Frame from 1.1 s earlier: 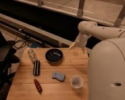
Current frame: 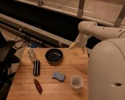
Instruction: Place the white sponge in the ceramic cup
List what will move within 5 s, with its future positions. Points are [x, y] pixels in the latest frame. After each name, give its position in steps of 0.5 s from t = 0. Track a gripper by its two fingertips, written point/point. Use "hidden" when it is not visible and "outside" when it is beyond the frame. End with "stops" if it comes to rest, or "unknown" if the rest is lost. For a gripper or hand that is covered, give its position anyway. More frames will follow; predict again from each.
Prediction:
robot's right gripper: [71, 51]/[84, 53] [71, 51]/[84, 53] [70, 51]/[83, 53] [69, 51]/[82, 53] [68, 52]/[81, 54] [67, 52]/[81, 54] [66, 52]/[80, 54] [61, 58]/[74, 58] [59, 65]/[72, 64] [55, 67]/[69, 64] [53, 69]/[67, 66]

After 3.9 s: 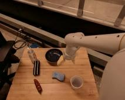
robot's right gripper: [60, 65]/[73, 64] [55, 66]/[69, 64] [54, 69]/[67, 65] [53, 70]/[66, 66] [52, 72]/[65, 67] [52, 73]/[65, 69] [52, 74]/[65, 70] [53, 75]/[65, 71] [53, 75]/[65, 72] stops

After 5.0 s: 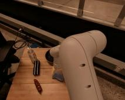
blue-gray sponge: [59, 76] [60, 76] [61, 75] [63, 74] [64, 74] [65, 73] [67, 72] [68, 71] [69, 71] [71, 70] [72, 69]
robot's right gripper: [54, 75]/[66, 72] [54, 76]/[66, 72] [53, 78]/[65, 74] [53, 79]/[64, 76] [54, 78]/[63, 76] [56, 76]/[60, 75] [57, 70]/[58, 69] [55, 68]/[59, 67] [60, 65]/[61, 65] [66, 66]/[67, 66] [71, 68]/[72, 68]

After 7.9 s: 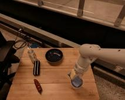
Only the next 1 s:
robot's right gripper: [73, 79]/[77, 78] [69, 79]/[81, 77] [69, 78]/[83, 75]

